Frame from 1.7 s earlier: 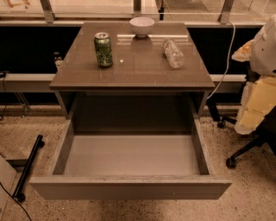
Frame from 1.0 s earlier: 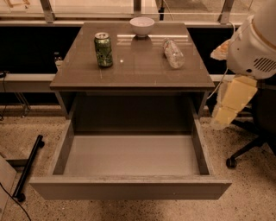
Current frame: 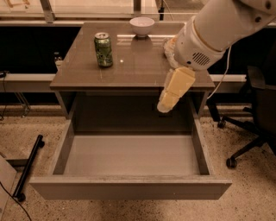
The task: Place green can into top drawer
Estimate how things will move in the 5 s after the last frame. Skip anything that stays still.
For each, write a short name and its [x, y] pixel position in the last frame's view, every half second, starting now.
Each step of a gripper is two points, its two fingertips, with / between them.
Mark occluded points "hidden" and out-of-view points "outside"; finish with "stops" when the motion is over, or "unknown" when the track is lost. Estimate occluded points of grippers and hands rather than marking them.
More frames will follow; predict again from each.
robot gripper with yellow fingers: [162, 109]/[165, 47] [150, 102]/[159, 41] [131, 84]/[144, 30] [112, 67]/[128, 20] [104, 65]/[122, 22] [100, 65]/[117, 26] [98, 65]/[115, 28] [101, 64]/[117, 33] [99, 65]/[114, 34] [96, 64]/[110, 35] [94, 58]/[103, 38]

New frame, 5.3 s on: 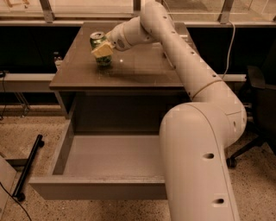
green soda can: [101, 49] [105, 46] [110, 48] [118, 60] [124, 78] [131, 98] [137, 120] [135, 121] [133, 122] [135, 129] [135, 136]
robot gripper with yellow fingers: [94, 54]/[100, 40] [97, 51]/[105, 37] [102, 53]/[110, 38] [109, 66]/[117, 48] [115, 83]/[124, 66] [121, 103]/[130, 87] [127, 124]/[136, 108] [126, 126]/[134, 110] [124, 127]/[132, 110] [127, 135]/[134, 118] [129, 141]/[135, 125]

